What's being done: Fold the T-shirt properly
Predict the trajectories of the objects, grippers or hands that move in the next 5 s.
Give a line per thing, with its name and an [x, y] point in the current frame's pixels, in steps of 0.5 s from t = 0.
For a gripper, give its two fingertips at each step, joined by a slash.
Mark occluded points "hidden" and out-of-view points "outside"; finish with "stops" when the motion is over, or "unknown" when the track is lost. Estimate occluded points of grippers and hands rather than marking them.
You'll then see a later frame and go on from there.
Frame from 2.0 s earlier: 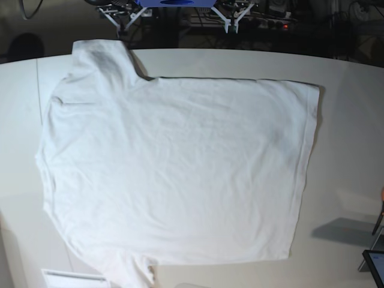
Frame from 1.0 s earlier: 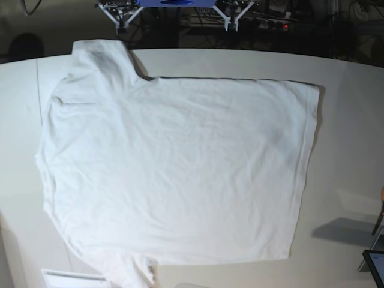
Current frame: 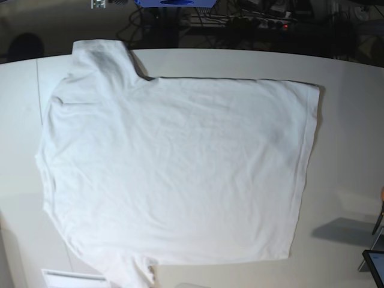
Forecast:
robot's left gripper: [268, 9]/[268, 9] [276, 15]/[276, 15] [334, 47]/[334, 47] [333, 68]/[333, 68] [328, 71]/[327, 71] [337, 76]/[337, 76] [330, 77]/[330, 77] [327, 84]/[312, 86] [321, 75]/[300, 81] [311, 91]/[295, 99] [299, 99]/[292, 103]
robot's right gripper: [109, 1]/[109, 1] [67, 29]/[66, 29] [68, 78]/[68, 78] [66, 84]/[63, 82] [73, 75]/[66, 68] [79, 69]/[73, 61] [82, 69]/[79, 66] [86, 67]/[86, 66] [86, 67]/[86, 67] [86, 69]/[86, 68] [87, 70]/[86, 70]

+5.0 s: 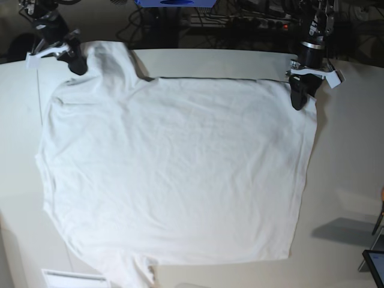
white T-shirt: [170, 166] [179, 163] [187, 161] [195, 162] [196, 170] [196, 172] [195, 174] [193, 176] [193, 177] stops
robot's left gripper: [299, 99]/[292, 103] [295, 88]/[294, 89] [317, 92]/[316, 93] [332, 94]/[331, 94] [335, 97]/[334, 98] [335, 101]/[335, 102] [331, 108]/[331, 109] [326, 115]/[326, 116] [336, 118]/[336, 119] [336, 123]/[336, 124] [335, 128]/[335, 129]
robot's right gripper: [87, 70]/[86, 70] [85, 70]/[85, 69] [90, 81]/[89, 81] [91, 117]/[90, 116] [90, 135]/[90, 135] [89, 141]/[89, 141] [88, 146]/[88, 145] [86, 150]/[86, 150] [86, 154]/[86, 153] [85, 163]/[85, 162] [86, 162]/[85, 161]

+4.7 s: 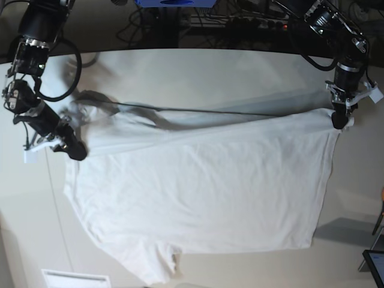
robot's left gripper: [336, 127]/[336, 128] [331, 128]/[331, 129] [331, 130]/[331, 131] [324, 130]/[324, 131] [324, 132]/[324, 133] [326, 138]/[326, 139] [327, 141]/[327, 142] [326, 139]/[326, 140] [328, 138]/[328, 139] [328, 134]/[328, 135] [329, 134]/[329, 135]
robot's right gripper: [86, 158]/[86, 157] [85, 167]/[85, 166] [95, 173]/[95, 172] [96, 175]/[96, 174] [101, 180]/[100, 179] [100, 183]/[99, 183] [100, 185]/[99, 183] [128, 204]/[123, 197] [107, 168]/[102, 159] [120, 175]/[113, 166] [115, 175]/[108, 166]

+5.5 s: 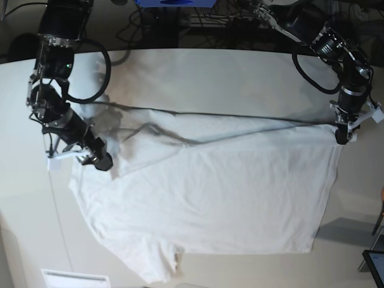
robot's left gripper: [339, 143]/[338, 144] [334, 148]/[334, 149] [333, 147]/[333, 148] [333, 146]/[333, 147] [333, 144]/[333, 145] [334, 149]/[334, 150] [334, 153]/[334, 154] [332, 144]/[333, 151] [335, 166]/[336, 174] [348, 159]/[349, 167] [349, 154]/[348, 163]
robot's right gripper: [113, 167]/[107, 158] [113, 159]/[107, 150] [116, 160]/[110, 151] [134, 162]/[127, 154] [132, 170]/[132, 169] [137, 188]/[137, 188] [150, 199]/[150, 198] [152, 204]/[151, 204] [151, 213]/[150, 213] [147, 216]/[147, 216] [130, 238]/[118, 228]

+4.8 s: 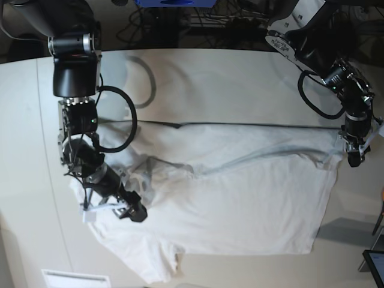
robot's left gripper: [351, 160]/[353, 168] [358, 141]/[352, 148] [362, 123]/[356, 125] [347, 132]/[347, 132] [342, 138]/[342, 138] [340, 133]/[340, 133] [345, 137]/[345, 137] [347, 135]/[347, 135] [350, 136]/[349, 136] [342, 148]/[342, 148] [324, 140]/[324, 140]
robot's right gripper: [146, 221]/[136, 209] [106, 188]/[92, 181] [95, 144]/[76, 141] [92, 135]/[72, 134] [93, 135]/[73, 133] [101, 131]/[83, 129] [91, 132]/[90, 132] [88, 132]/[86, 132] [86, 128]/[79, 128] [70, 142]/[59, 140] [96, 137]/[85, 137]

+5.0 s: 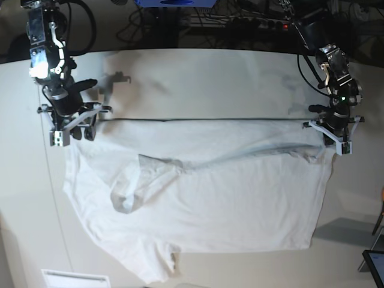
white T-shirt: [193, 186] [196, 186] [197, 186] [198, 186] [198, 184] [198, 178] [196, 173] [196, 172] [196, 172] [195, 170] [191, 160]
robot's left gripper: [324, 140]/[324, 140] [333, 140]/[333, 140] [342, 141]/[341, 141] [333, 144]/[332, 144] [327, 136]/[327, 137] [327, 124]/[326, 124] [327, 122]/[327, 122] [331, 138]/[331, 138] [316, 128]/[316, 128] [318, 119]/[318, 119] [317, 107]/[317, 107]
robot's right gripper: [96, 137]/[85, 137] [89, 128]/[89, 128] [90, 145]/[89, 145] [108, 141]/[107, 141] [102, 137]/[101, 137] [92, 125]/[91, 125] [86, 115]/[85, 115] [89, 128]/[88, 128] [86, 142]/[86, 142] [84, 127]/[84, 127] [77, 109]/[76, 109]

